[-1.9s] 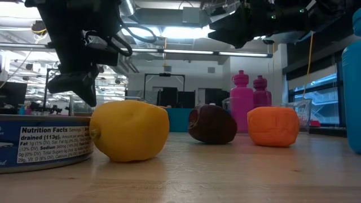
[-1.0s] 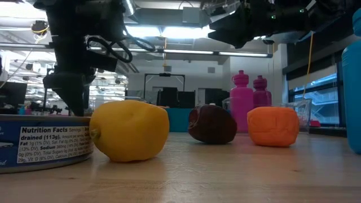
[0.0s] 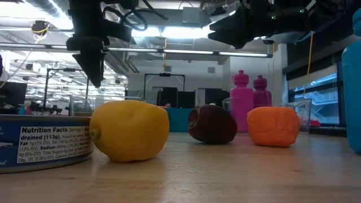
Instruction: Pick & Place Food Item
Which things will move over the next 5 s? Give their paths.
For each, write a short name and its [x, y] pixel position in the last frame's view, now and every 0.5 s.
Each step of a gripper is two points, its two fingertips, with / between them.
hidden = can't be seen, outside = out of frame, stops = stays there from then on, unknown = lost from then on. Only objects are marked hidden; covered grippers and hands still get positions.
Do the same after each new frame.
robot's left gripper: [100, 80]/[98, 85] [101, 82]/[95, 86] [93, 81]/[86, 89] [91, 82]/[86, 90] [103, 90]/[108, 92] [97, 94]/[109, 95] [91, 109]/[104, 110] [91, 113]/[103, 114] [91, 113]/[103, 114] [94, 113]/[97, 114] [95, 112]/[97, 113]

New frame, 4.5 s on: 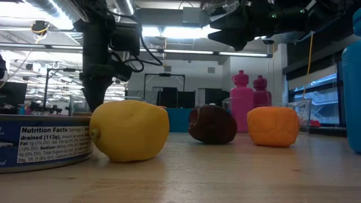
robot's left gripper: [94, 113]/[97, 114] [95, 112]/[97, 113] [104, 87]/[107, 87] [92, 87]/[93, 89] [93, 93]/[86, 104] [90, 103]/[80, 118] [87, 103]/[73, 118] [90, 108]/[76, 124] [92, 112]/[77, 129] [95, 117]/[82, 132] [93, 121]/[83, 131]

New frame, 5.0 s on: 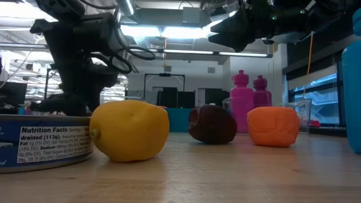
robot's left gripper: [93, 121]/[83, 131] [89, 124]/[83, 130] [84, 128]/[84, 128] [86, 128]/[86, 128] [96, 114]/[96, 114] [100, 107]/[100, 107] [107, 99]/[107, 99] [92, 98]/[90, 104] [83, 70]/[88, 76] [82, 88]/[90, 86] [81, 89]/[89, 89]

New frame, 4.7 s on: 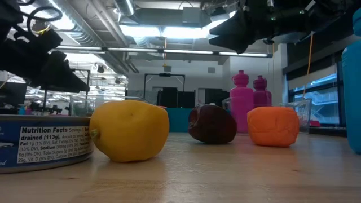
robot's left gripper: [81, 89]/[90, 88] [80, 89]/[90, 90] [79, 88]/[92, 86] [78, 94]/[91, 93] [77, 109]/[92, 112] [84, 116]/[98, 122] [95, 119]/[109, 125] [108, 126]/[120, 132] [109, 122]/[122, 128] [108, 120]/[122, 125] [109, 120]/[121, 124]
robot's right gripper: [209, 33]/[209, 43] [209, 33]/[209, 43] [209, 34]/[210, 45] [209, 37]/[210, 47] [205, 45]/[206, 54] stops

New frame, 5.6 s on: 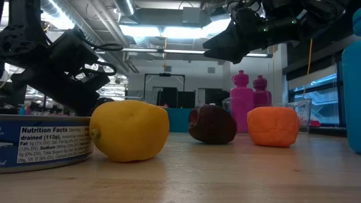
robot's left gripper: [111, 121]/[119, 124] [112, 124]/[120, 127] [113, 123]/[126, 126] [112, 125]/[125, 130] [114, 126]/[126, 131] [113, 120]/[125, 127] [113, 112]/[127, 117] [111, 113]/[128, 116] [112, 118]/[128, 121] [118, 123]/[133, 127] [118, 124]/[133, 129]
robot's right gripper: [203, 47]/[204, 55] [203, 47]/[204, 55] [203, 47]/[204, 55] [203, 47]/[204, 55] [203, 46]/[204, 55] [203, 47]/[204, 55] [203, 47]/[204, 55] [196, 61]/[197, 68] [182, 73]/[184, 79] [167, 88]/[170, 91] [149, 91]/[151, 92]

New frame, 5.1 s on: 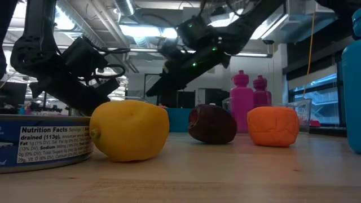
robot's left gripper: [118, 124]/[133, 129] [123, 119]/[137, 124] [137, 119]/[147, 123] [143, 123]/[149, 122] [146, 123]/[151, 123] [142, 126]/[148, 129] [143, 124]/[149, 126] [146, 121]/[152, 122] stops
robot's right gripper: [147, 95]/[149, 95] [146, 97]/[146, 97] [155, 111]/[155, 111] [155, 115]/[155, 115] [158, 114]/[158, 114] [170, 102]/[170, 102] [184, 116]/[184, 116] [175, 117]/[175, 117] [169, 119]/[169, 119] [164, 115]/[164, 115] [164, 115]/[164, 115]

